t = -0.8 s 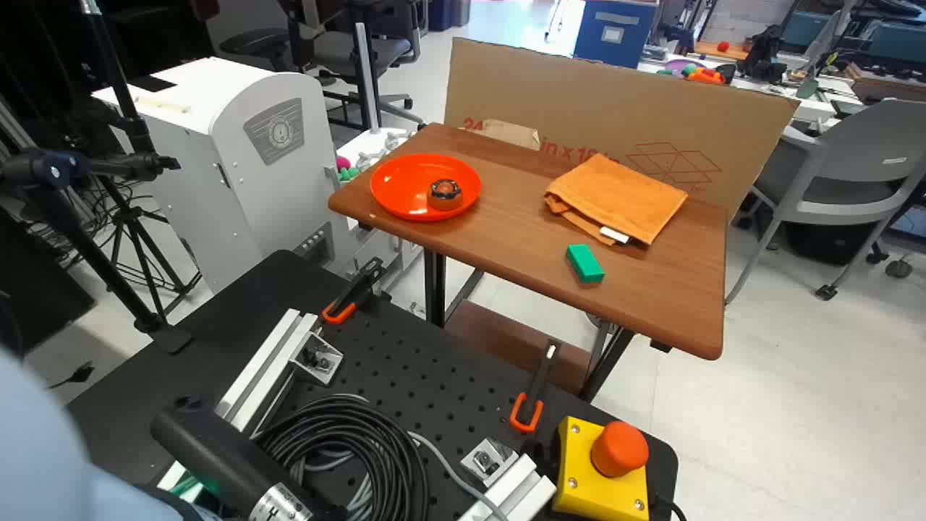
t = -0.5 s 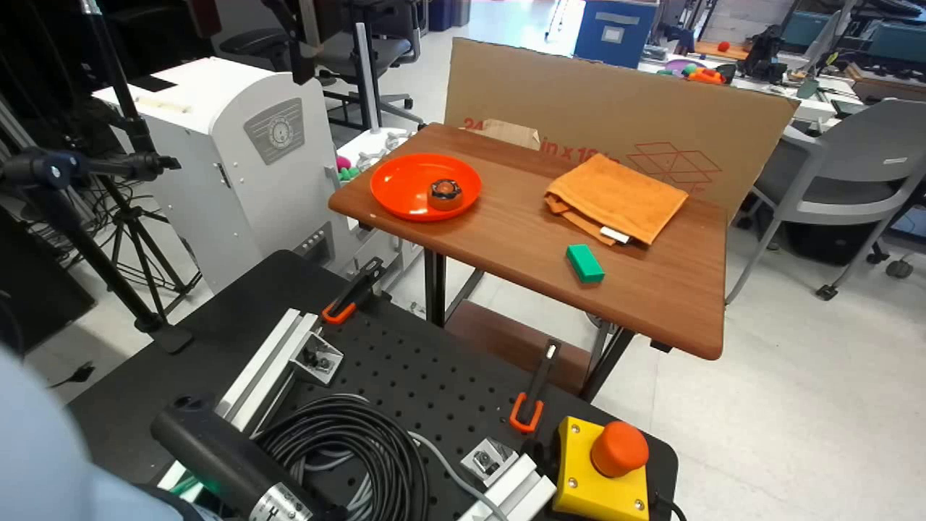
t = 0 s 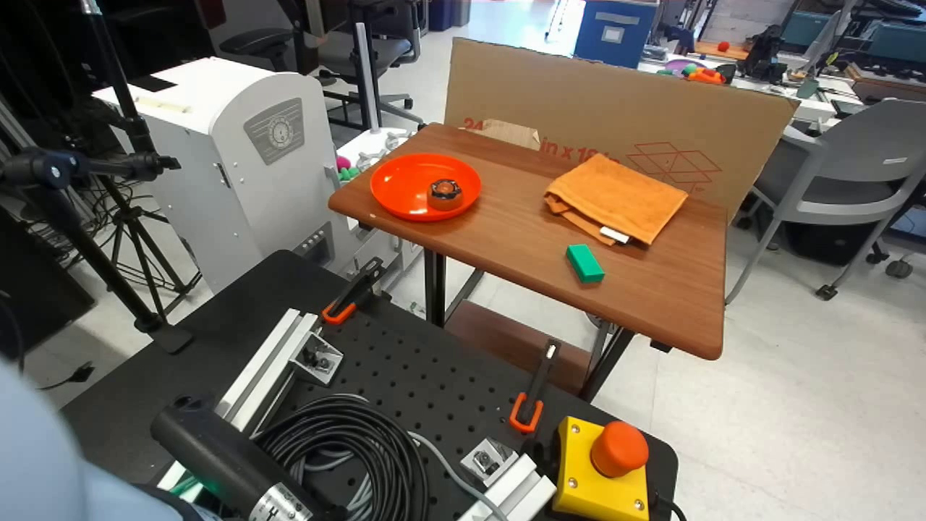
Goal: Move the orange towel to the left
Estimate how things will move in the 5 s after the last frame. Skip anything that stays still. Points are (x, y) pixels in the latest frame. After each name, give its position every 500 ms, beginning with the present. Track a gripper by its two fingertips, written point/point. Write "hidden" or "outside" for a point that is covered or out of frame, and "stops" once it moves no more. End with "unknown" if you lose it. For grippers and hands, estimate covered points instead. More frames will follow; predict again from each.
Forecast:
orange towel: (615, 200) (615, 200) (615, 200) (615, 200) (615, 200) (615, 200) (615, 200) (613, 199) (576, 187) (539, 174) (530, 168)
gripper: (306, 69)/(220, 28) (383, 83)/(312, 49) (467, 120)/(403, 98) (531, 160)/(466, 143) (578, 159)/(518, 135) (633, 163)/(577, 136) (652, 182)/(599, 158) (641, 200)/(593, 182) (615, 204)/(570, 188) (546, 177)/(503, 169) (556, 163)/(514, 157)

